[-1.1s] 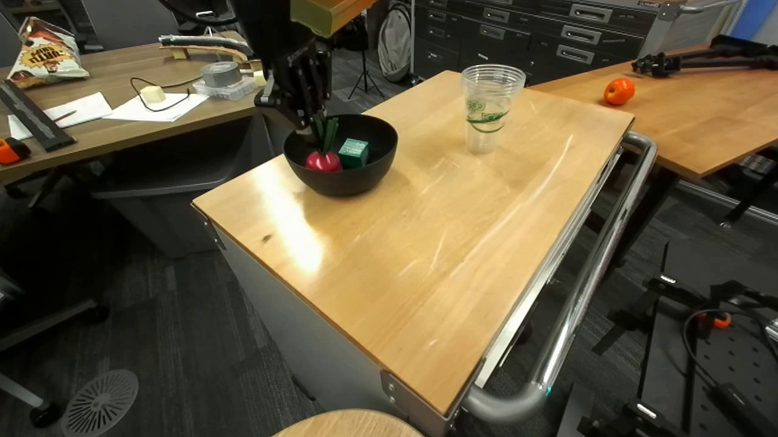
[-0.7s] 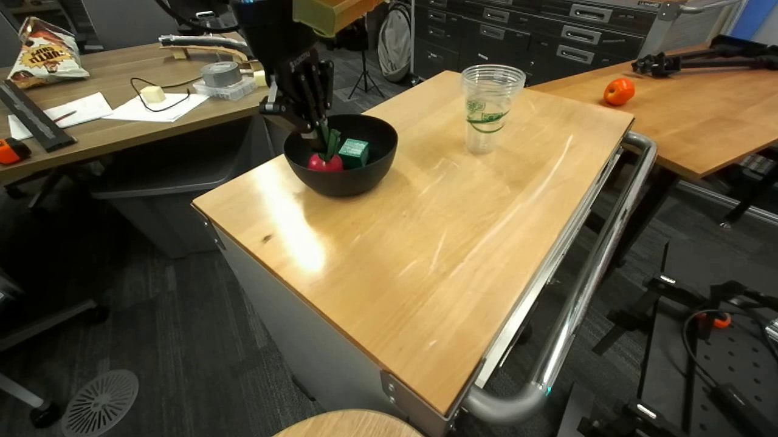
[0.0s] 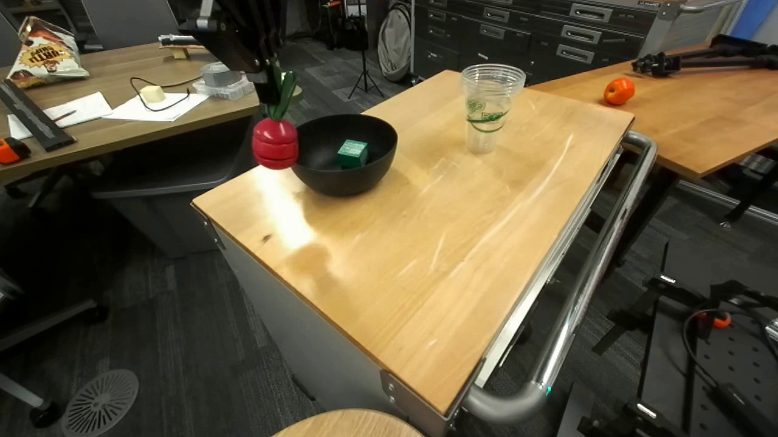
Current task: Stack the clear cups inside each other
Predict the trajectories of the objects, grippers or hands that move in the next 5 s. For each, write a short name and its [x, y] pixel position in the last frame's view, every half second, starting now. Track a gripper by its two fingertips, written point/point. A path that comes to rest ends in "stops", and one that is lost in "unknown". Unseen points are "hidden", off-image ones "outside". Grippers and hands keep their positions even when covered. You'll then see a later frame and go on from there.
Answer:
red toy radish with green leaves: [276, 132] [290, 181] [353, 237] [353, 240] stops
gripper: [273, 99]/[271, 101] [282, 148]/[281, 150] [343, 210]/[343, 212] [332, 184]/[327, 203] [319, 97]/[287, 129] [322, 85]/[280, 116] [354, 56]/[309, 88] [391, 89]/[348, 123] [385, 102]/[345, 137] [386, 120]/[353, 159] [366, 106]/[334, 147]

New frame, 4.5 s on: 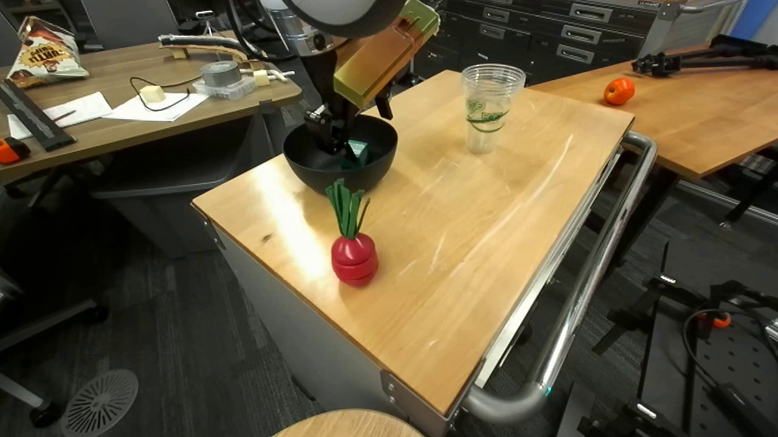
green block: [353, 154] [353, 154] [353, 154] [351, 151] [348, 145] [335, 125] [340, 127] [402, 180] [470, 218] [450, 204] [429, 216]
gripper: [385, 119]/[352, 159] [365, 106]/[334, 147] [368, 123]/[344, 163] [363, 147]/[350, 172] [361, 145]/[350, 165] [342, 117]/[329, 136] [345, 119]/[324, 137] [416, 174]/[392, 195] [491, 218]/[468, 243] [463, 196]/[446, 218] [442, 208]/[429, 231]

